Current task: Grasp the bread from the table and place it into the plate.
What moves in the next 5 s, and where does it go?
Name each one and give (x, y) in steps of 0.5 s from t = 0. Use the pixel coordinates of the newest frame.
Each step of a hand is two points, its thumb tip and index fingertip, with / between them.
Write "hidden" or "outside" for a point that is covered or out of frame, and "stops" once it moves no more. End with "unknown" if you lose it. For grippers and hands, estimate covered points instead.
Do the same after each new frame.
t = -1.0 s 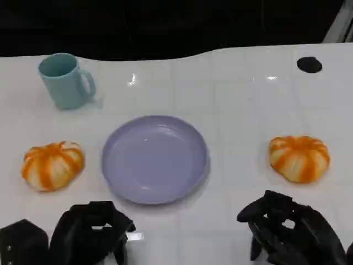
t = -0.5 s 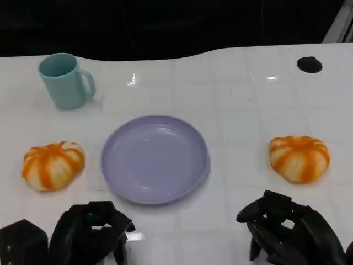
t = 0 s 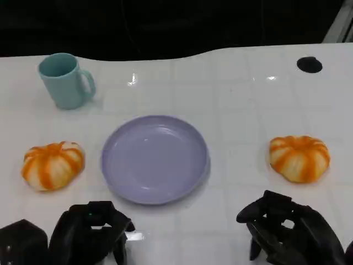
orange striped ring bread: (299, 159) (299, 159) (299, 159) (299, 159) (299, 159) (299, 157) (295, 156) (292, 154) (282, 145) (252, 135) (208, 138)
right black robot hand: (252, 259)/(238, 220) (245, 225)/(236, 189) (264, 199)/(253, 156) (281, 193)/(269, 135) (285, 188)/(271, 132) (289, 185)/(279, 135) (286, 179)/(278, 140) (281, 178)/(274, 149) (272, 171)/(266, 144) (246, 161)/(238, 135) (205, 164)/(195, 138)

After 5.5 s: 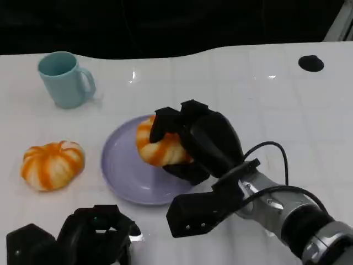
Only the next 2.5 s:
orange striped ring bread: (164, 141) (164, 151) (164, 160) stops
left black robot hand: (126, 264)/(139, 234) (127, 264)/(140, 236) (127, 264)/(141, 238) (127, 264)/(142, 238) (129, 264)/(144, 237) (131, 264)/(146, 238)
right black robot hand: (164, 168)/(151, 141) (163, 175)/(147, 138) (162, 183)/(144, 135) (178, 185)/(162, 151) (211, 210)/(197, 191) (246, 248)/(234, 225)

